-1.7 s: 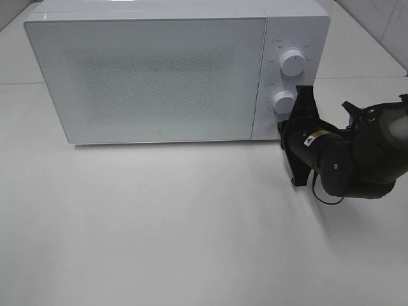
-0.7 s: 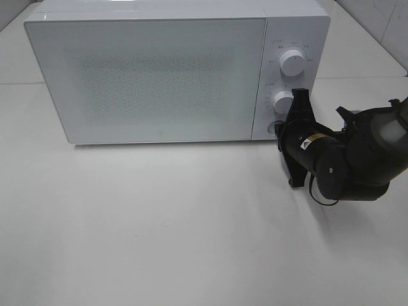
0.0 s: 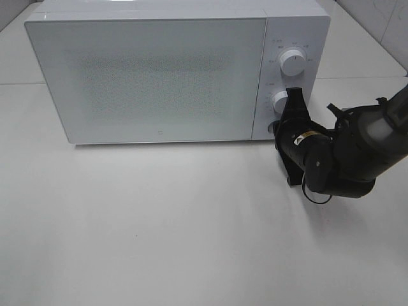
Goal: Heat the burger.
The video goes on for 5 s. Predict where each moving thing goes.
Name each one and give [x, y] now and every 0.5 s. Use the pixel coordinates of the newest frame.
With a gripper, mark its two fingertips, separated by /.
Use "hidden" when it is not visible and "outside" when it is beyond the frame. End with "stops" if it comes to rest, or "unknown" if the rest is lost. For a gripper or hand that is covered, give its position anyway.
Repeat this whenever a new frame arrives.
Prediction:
white microwave door: [153, 81] [133, 113] [113, 137] [101, 143] stops
right gripper: [275, 124]/[276, 129] [275, 125]/[275, 129] [274, 125]/[275, 129] [273, 124]/[273, 128] [267, 122]/[271, 132] [260, 120]/[270, 143] [252, 119]/[270, 155] [260, 157]/[280, 180] [272, 174]/[287, 190] [288, 177]/[293, 191] [312, 149]/[298, 194]

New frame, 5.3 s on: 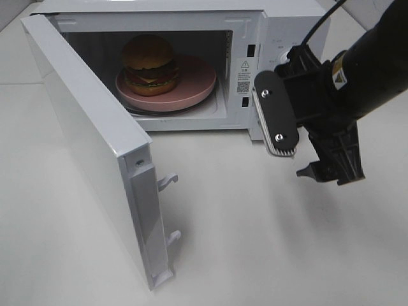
pink plate: [166, 83] [166, 83] [166, 83] [166, 83] [166, 83] [165, 85] [160, 92] [167, 98] [173, 101] [178, 103] [188, 104]
burger: [150, 65] [150, 65] [150, 65] [150, 65] [150, 65] [149, 67] [137, 74] [143, 84] [146, 90] [147, 91] [155, 90]
right gripper: [312, 139]/[297, 173] [261, 108]/[251, 137] [231, 108]/[221, 137] [200, 108]/[191, 137] [174, 108]/[165, 137] [167, 105]/[157, 135] [168, 108]/[164, 125] [173, 114]/[169, 128] [181, 118]/[176, 133] [192, 120]/[187, 137] [208, 124]/[203, 143]

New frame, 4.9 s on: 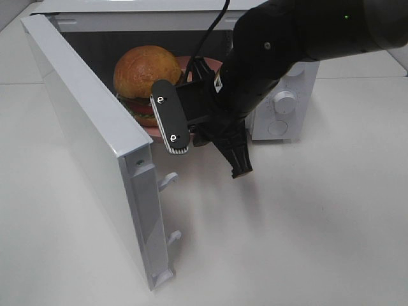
pink plate: [182, 99] [209, 122] [252, 141] [294, 159] [353, 171] [397, 177] [401, 184] [404, 190] hidden [404, 209] [404, 209]
burger: [149, 86] [180, 108] [225, 120] [271, 132] [338, 139] [387, 142] hidden hidden hidden hidden hidden
right gripper: [201, 119]/[196, 138] [237, 145]/[235, 163] [288, 166]/[286, 183] [340, 186]/[338, 204] [383, 201]/[381, 217] [407, 207]/[404, 222] outside outside [400, 214]/[399, 231] [394, 200]/[386, 214] [349, 174]/[357, 188]

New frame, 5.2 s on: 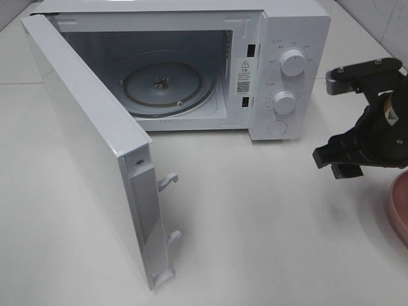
right gripper: [320, 161]/[341, 176] [325, 155]/[360, 161] [370, 163]/[402, 167] outside outside outside outside outside outside outside outside

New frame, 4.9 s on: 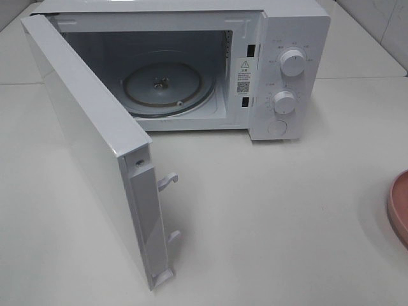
white microwave door: [101, 143] [101, 143] [101, 143] [101, 143] [101, 143] [101, 143] [101, 143] [101, 143] [106, 141] [122, 126] [145, 97]
left gripper: outside outside outside outside outside outside outside outside [34, 82]/[42, 112] [62, 74]/[71, 102] [92, 66]/[102, 92]

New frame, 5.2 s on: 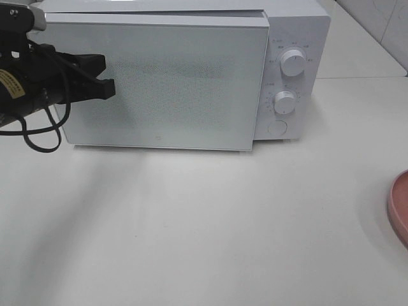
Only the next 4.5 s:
left gripper: [105, 62]/[114, 88] [131, 54]/[143, 76] [172, 57]/[184, 79] [192, 52]/[206, 74] [212, 46]/[227, 68] [229, 50]/[243, 73] [237, 90]/[238, 117] [245, 129]/[233, 161] [187, 193]/[161, 238] [134, 142]/[116, 193]

